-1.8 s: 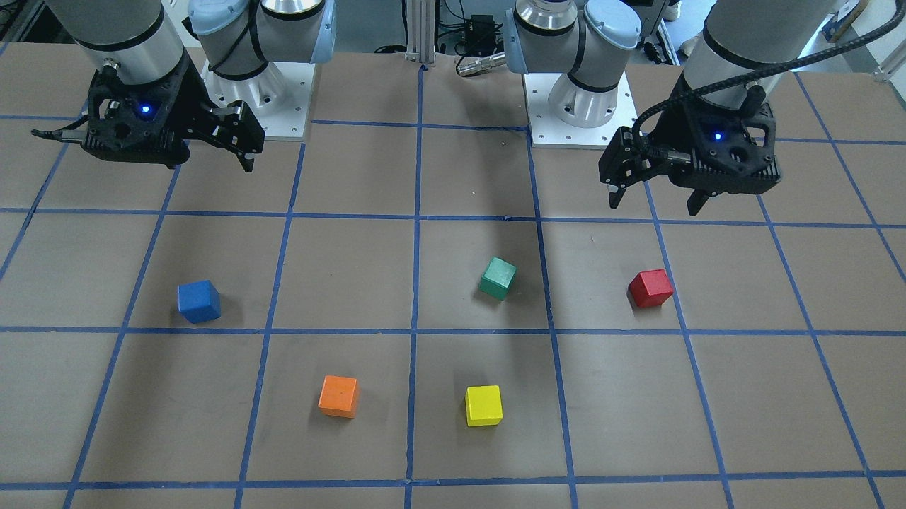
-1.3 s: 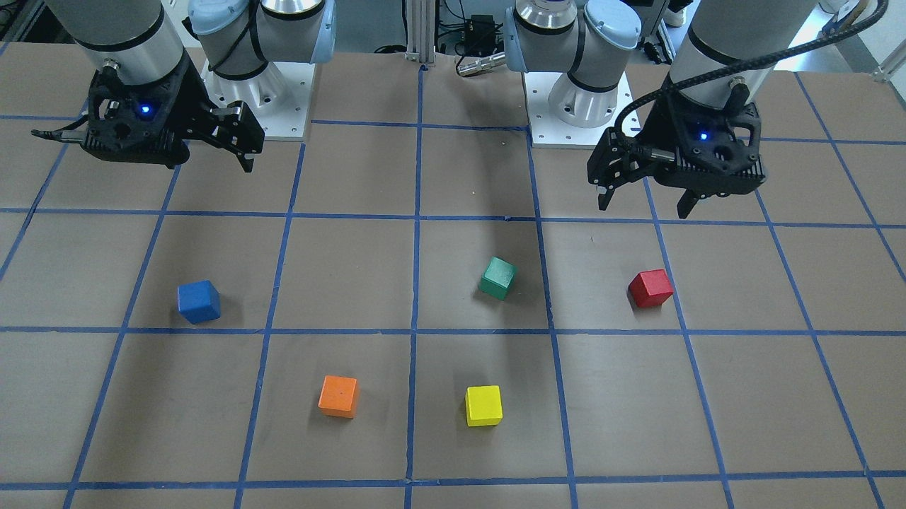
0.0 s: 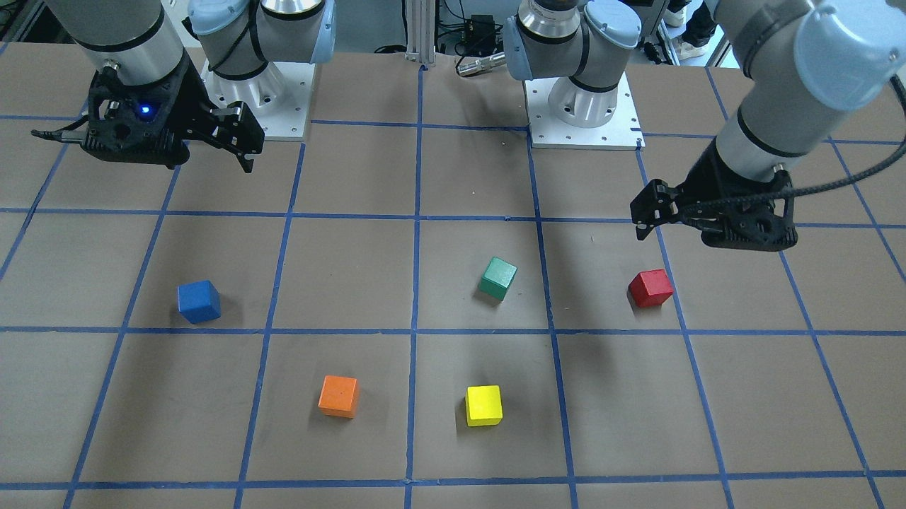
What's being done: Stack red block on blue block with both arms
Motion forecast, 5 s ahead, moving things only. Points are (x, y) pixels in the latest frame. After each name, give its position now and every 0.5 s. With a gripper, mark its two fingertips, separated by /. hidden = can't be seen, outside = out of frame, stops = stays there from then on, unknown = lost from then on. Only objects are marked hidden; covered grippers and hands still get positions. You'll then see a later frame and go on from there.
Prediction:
red block: (650, 288) (650, 288) (650, 288) (644, 292) (633, 298) (607, 305) (521, 311) (435, 316) (418, 313) (411, 310) (411, 310)
robot's left gripper: (703, 238)/(639, 234) (705, 281)/(653, 278) (677, 289)/(630, 288) (669, 290)/(627, 290) (663, 290)/(635, 289) (620, 310)/(589, 305) (500, 319)/(469, 313) (436, 316)/(407, 309) (427, 312)/(395, 307) (473, 314)/(419, 310) (594, 268)/(531, 264)

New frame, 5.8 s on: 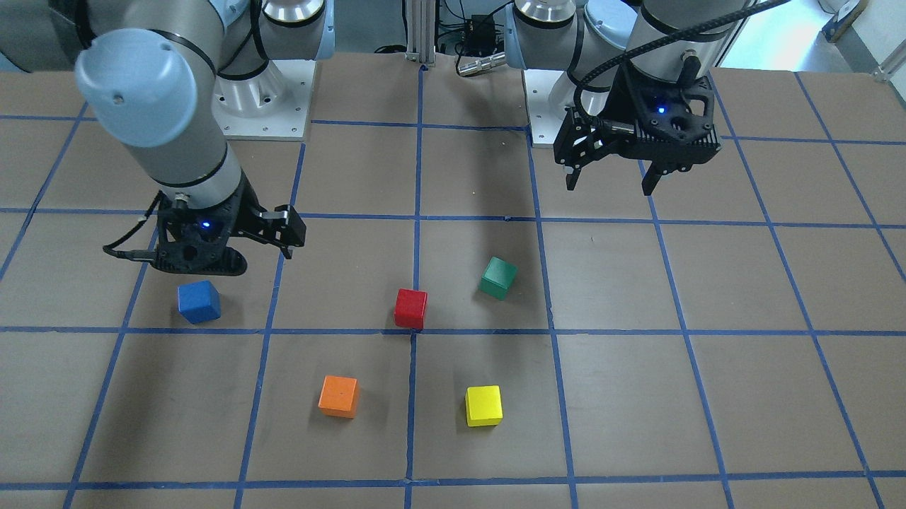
red block: (411, 310) (411, 310) (411, 310) (411, 310) (411, 310) (411, 310) (410, 312) (374, 309) (302, 298) (230, 288) (190, 281)
robot's right gripper: (295, 257)/(231, 255) (366, 291)/(305, 291) (415, 308)/(360, 310) (430, 305)/(379, 306) (428, 299)/(379, 299) (445, 293)/(397, 294) (433, 301)/(401, 302) (421, 306)/(391, 306) (368, 300)/(336, 298) (256, 280)/(221, 280) (203, 269)/(169, 275)

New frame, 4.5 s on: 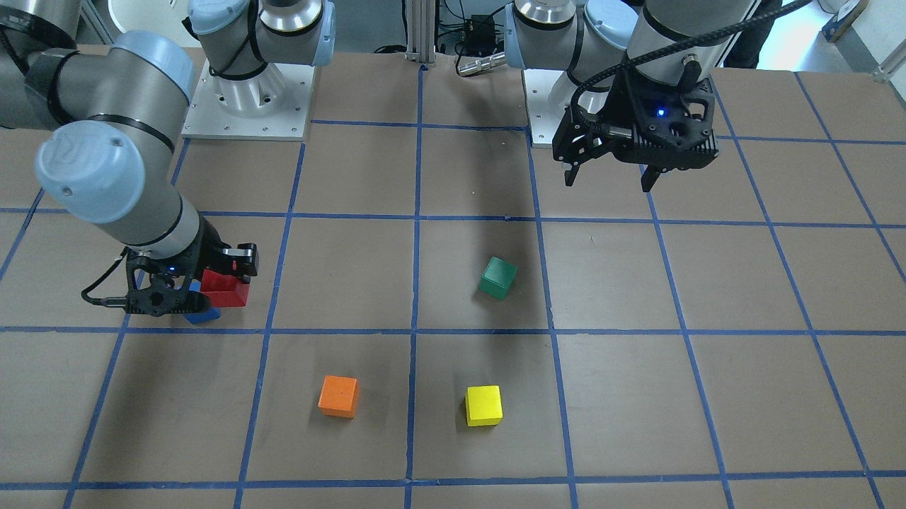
red block: (225, 287) (188, 281) (178, 285) stops
robot's right gripper: (252, 279)/(216, 279) (201, 268)/(167, 274) (193, 275)/(160, 282) (197, 279)/(165, 286) (200, 280)/(167, 287) (201, 281)/(169, 288) (206, 278)/(160, 288) (201, 275)/(145, 286) (177, 246)/(112, 254) (242, 203)/(172, 206) (260, 195)/(190, 196)

